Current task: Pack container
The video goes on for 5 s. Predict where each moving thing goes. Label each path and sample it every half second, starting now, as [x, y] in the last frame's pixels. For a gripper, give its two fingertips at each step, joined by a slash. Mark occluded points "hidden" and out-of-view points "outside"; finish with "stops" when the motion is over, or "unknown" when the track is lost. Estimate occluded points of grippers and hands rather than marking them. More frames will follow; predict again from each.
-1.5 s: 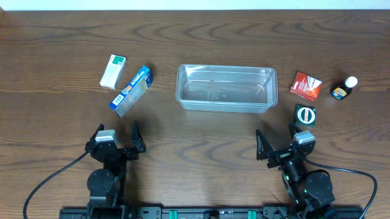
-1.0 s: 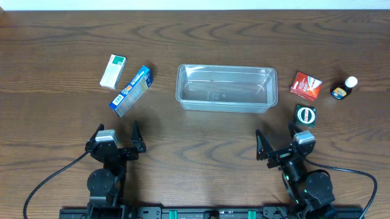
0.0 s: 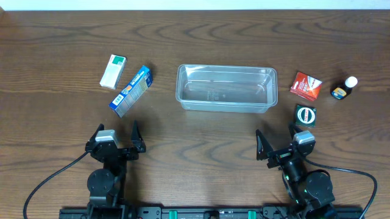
robot's left gripper: [103, 124]/[135, 122] [103, 124]/[135, 122] [103, 124]/[135, 122] [103, 124]/[135, 122] [103, 123]/[135, 122] [96, 104]/[131, 103] [104, 45]/[140, 51] [109, 69]/[142, 76] [124, 85]/[142, 91] [122, 79]/[134, 84] [124, 84]/[135, 89]

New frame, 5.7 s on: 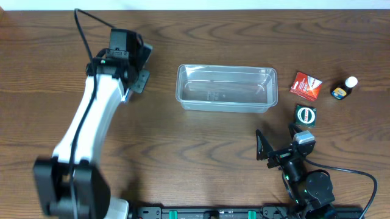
blue KoolFever box: [133, 81] [178, 72] [209, 81] [212, 83] [210, 83] [209, 86] [209, 93] [207, 96] stops
robot's left gripper: [132, 73]/[136, 75] [184, 69]/[187, 74] [209, 80]/[210, 86] [212, 80]/[212, 86] [206, 80]/[207, 85] [204, 76]/[206, 89] [198, 89]/[199, 101] [182, 55]/[190, 67] [88, 52]/[121, 59] [101, 65]/[127, 74] [102, 73]/[125, 79]

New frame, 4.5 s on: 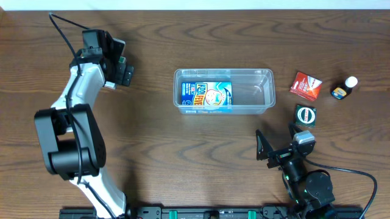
white and green box: [113, 72] [113, 66] [114, 61] [114, 55] [172, 56] [197, 71] [209, 87] [205, 87] [202, 90] stops
robot's left gripper: [101, 65]/[127, 74] [102, 73]/[125, 79] [108, 73]/[121, 77] [108, 57]/[121, 61] [164, 50]/[176, 62] [195, 73]/[201, 89] [202, 82]/[205, 97] [199, 83]/[201, 97] [191, 78]/[194, 93] [191, 65]/[195, 81] [104, 34]/[139, 38]

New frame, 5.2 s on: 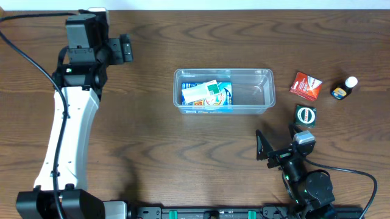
red box: [306, 86] [306, 86] [306, 86] [306, 86] [306, 86] [306, 86] [306, 86] [306, 86] [306, 87] [308, 80] [303, 70]
robot's right gripper: [259, 131]/[288, 123] [263, 127]/[293, 119] [297, 107]/[337, 108] [324, 71]/[366, 72] [311, 70]/[344, 74] [303, 74]/[332, 83] [304, 73]/[331, 84] [294, 83]/[320, 93] [294, 85]/[317, 93] [296, 86]/[319, 94] [276, 62]/[303, 67]

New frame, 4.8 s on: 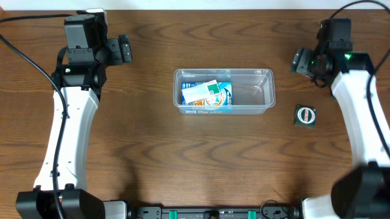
red box: [311, 66] [289, 75] [267, 84] [250, 92] [251, 96] stops
robot's right gripper: [296, 62]/[322, 70] [244, 73]/[270, 74] [236, 91]/[260, 91] [240, 91]/[266, 91] [241, 94]/[270, 93] [289, 87]/[324, 96] [300, 106]/[328, 120] [301, 107]/[328, 119] [294, 110]/[322, 120] [294, 115]/[318, 124] [298, 118]/[314, 124]

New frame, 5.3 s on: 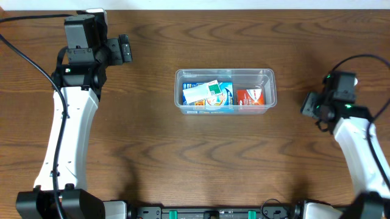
dark green box with white ring: hidden [291, 77] [251, 86] [252, 92] hidden hidden [253, 100] stops
robot's right gripper: [307, 104]/[324, 110] [279, 81]/[297, 83] [244, 90]/[261, 89] [246, 97]/[263, 95] [245, 100]/[266, 98] [252, 80]/[277, 80] [343, 77]/[366, 90] [353, 76]/[374, 91] [346, 72]/[364, 85] [349, 77]/[364, 89] [349, 75]/[362, 85]

